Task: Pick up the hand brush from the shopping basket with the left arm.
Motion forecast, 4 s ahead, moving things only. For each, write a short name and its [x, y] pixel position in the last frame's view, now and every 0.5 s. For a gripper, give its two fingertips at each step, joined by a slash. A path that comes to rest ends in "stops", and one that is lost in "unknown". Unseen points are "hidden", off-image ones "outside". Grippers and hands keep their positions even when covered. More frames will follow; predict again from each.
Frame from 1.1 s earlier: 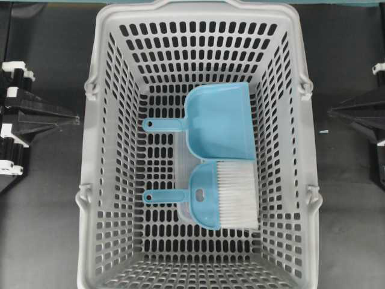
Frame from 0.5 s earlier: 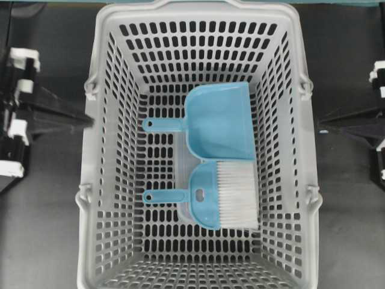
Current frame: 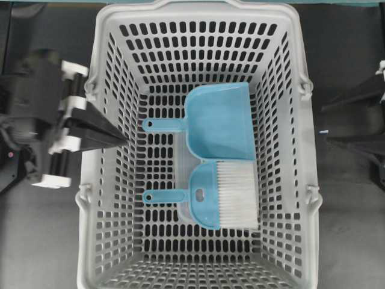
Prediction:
blue hand brush with white bristles: [212, 195] [212, 195] [212, 195] [212, 195] [212, 195] [212, 196] [215, 195] [218, 182] [218, 165]
robot's left gripper: [129, 140]/[128, 145] [165, 137]/[161, 187] [179, 175]/[174, 221] [170, 176]/[168, 220] [168, 178]/[167, 220] [169, 186]/[168, 213] [170, 192]/[169, 206] [175, 187]/[174, 203] [160, 161]/[159, 181]
robot's right gripper: [339, 146]/[336, 102] [342, 152]/[339, 100] [347, 153]/[343, 102] [351, 154]/[348, 102] [350, 154]/[347, 104] stops

